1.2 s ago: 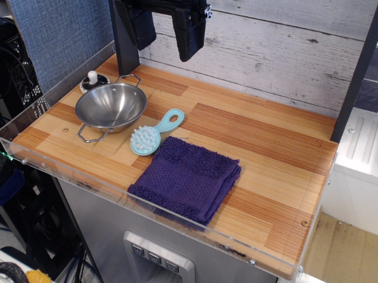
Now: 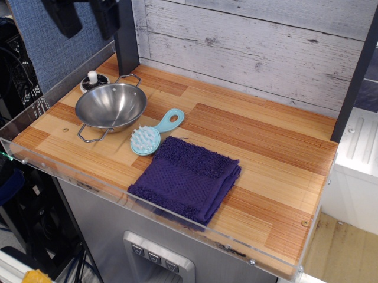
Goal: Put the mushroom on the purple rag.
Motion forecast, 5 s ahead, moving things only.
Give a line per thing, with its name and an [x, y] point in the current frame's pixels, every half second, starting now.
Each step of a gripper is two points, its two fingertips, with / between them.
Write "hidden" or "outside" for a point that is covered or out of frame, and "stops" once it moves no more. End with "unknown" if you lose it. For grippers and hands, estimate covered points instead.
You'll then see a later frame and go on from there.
white and black toy mushroom: [94, 84] [94, 84] [94, 84] [94, 84] [94, 84] [92, 83] [90, 81] [89, 76] [104, 72] [151, 109] [175, 156]
steel two-handled pan: [111, 107] [111, 107] [111, 107] [111, 107] [111, 107] [110, 105] [110, 104] [115, 110] [118, 114] stops
black robot gripper: [72, 35]/[110, 37] [78, 50]/[113, 56] [79, 60]/[113, 69] [76, 66]/[108, 75] [72, 71]/[103, 80] [71, 78]/[100, 87] [72, 82]/[98, 91] [71, 77]/[96, 85] [80, 70]/[109, 78] [122, 102]/[154, 118] [150, 150]/[179, 169]

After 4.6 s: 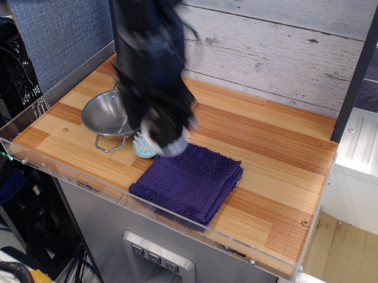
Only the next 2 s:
white and black toy mushroom: [165, 134] [178, 161] [185, 176] stops
black robot gripper: [137, 127]/[168, 144] [154, 156]/[182, 176] [151, 137]/[187, 161] [128, 90]/[171, 107] [106, 42]/[154, 52]

